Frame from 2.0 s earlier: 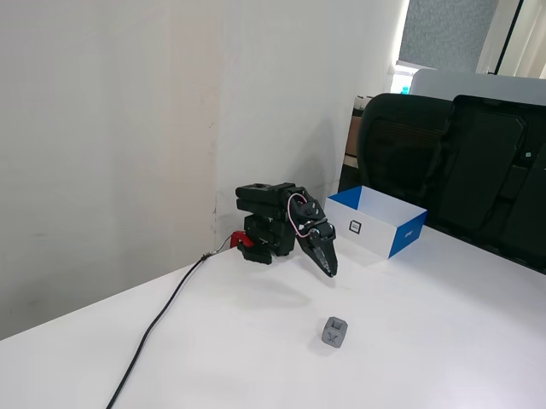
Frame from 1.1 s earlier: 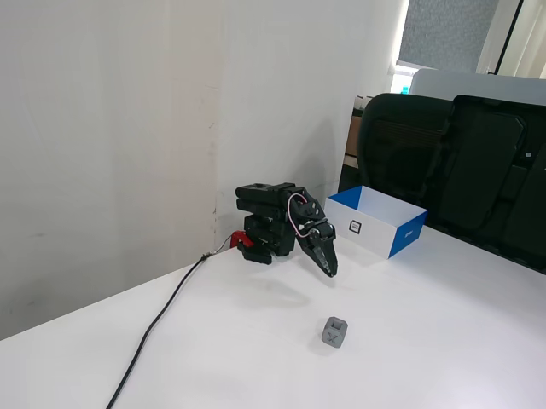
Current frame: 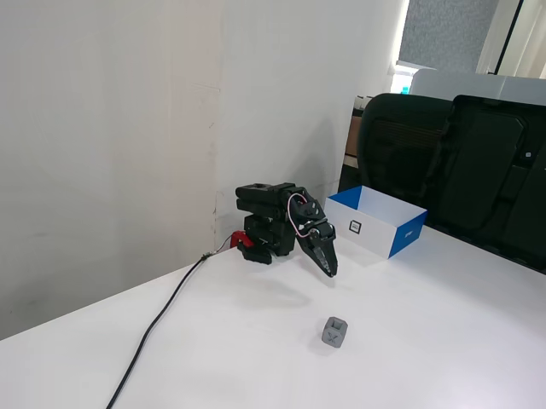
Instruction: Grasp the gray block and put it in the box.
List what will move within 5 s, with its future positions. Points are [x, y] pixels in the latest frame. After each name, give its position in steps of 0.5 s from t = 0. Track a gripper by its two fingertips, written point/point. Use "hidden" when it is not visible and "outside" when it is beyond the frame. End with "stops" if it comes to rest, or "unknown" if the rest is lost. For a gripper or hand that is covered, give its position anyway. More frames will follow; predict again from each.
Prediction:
black gripper: [331, 277]/[335, 274] [331, 277]/[335, 274] [331, 277]/[335, 274] [329, 267]/[333, 265] [327, 258]/[331, 256] [324, 253]/[329, 251] [321, 268]/[327, 268] [321, 291]/[330, 293] [329, 294]/[352, 300] [329, 306]/[357, 316] [325, 316]/[353, 329]

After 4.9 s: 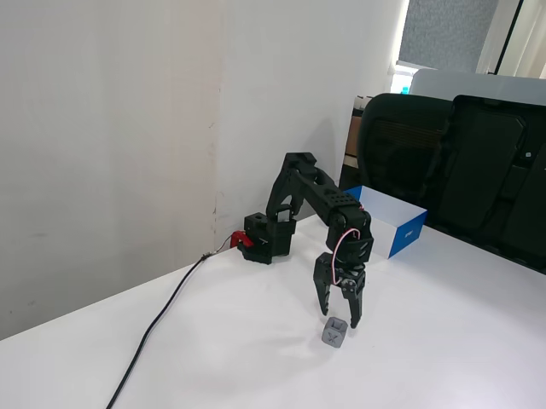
gray block: [334, 332] [334, 332] [334, 332] [343, 322] [375, 299] [412, 253] [415, 227] [404, 207] [394, 206] [384, 204] [375, 203]
black gripper: [325, 315]/[353, 328] [325, 320]/[350, 332] [325, 324]/[347, 337] [334, 316]/[355, 328] [365, 295]/[388, 304] [400, 252]/[425, 253] [405, 228]/[427, 226] [398, 213]/[415, 206] [388, 207]/[405, 200] [379, 201]/[395, 194] [375, 199]/[390, 193]

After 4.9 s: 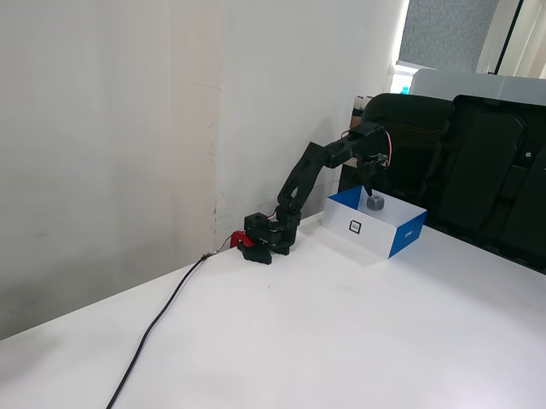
black gripper: [371, 196]/[386, 189] [393, 210]/[403, 207] [405, 233]/[411, 232] [380, 265]/[386, 265] [354, 280]/[360, 280] [348, 272]/[353, 270] [344, 265]/[349, 262] [346, 262]/[349, 258] [340, 273]/[345, 269] [336, 275]/[340, 272] [333, 277]/[338, 273]

